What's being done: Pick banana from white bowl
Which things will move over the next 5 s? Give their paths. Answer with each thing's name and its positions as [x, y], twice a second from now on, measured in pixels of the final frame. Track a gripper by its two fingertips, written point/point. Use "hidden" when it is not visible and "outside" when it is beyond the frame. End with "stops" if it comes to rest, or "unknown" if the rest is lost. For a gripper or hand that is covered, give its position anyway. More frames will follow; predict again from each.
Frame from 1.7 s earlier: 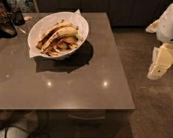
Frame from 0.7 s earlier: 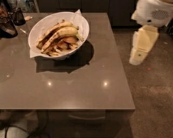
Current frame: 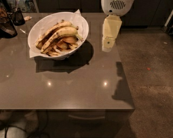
robot gripper: [107, 50]/[110, 13] [92, 45]/[96, 11] [77, 39]/[83, 8] [66, 36]/[72, 9] [61, 37]/[68, 14] [57, 38]/[65, 19] [57, 38]/[64, 23] [57, 38]/[64, 26] [59, 37]/[65, 26] [60, 36]/[66, 25] [60, 35]/[66, 24]

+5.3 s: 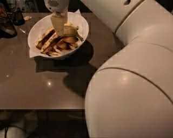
spotted yellow banana: [60, 36] [60, 36] [60, 36] [60, 36] [60, 36] [60, 37] [59, 37] [59, 32] [59, 31] [59, 30] [60, 30]
robot gripper: [60, 35]/[65, 24] [58, 38]/[64, 26] [59, 41]/[64, 28] [61, 41]/[65, 29] [61, 39]/[64, 31] [61, 39]/[64, 33] [61, 39]/[64, 33] [60, 36]/[62, 29] [59, 35]/[62, 28] [59, 34]/[62, 28] [60, 34]/[63, 27]

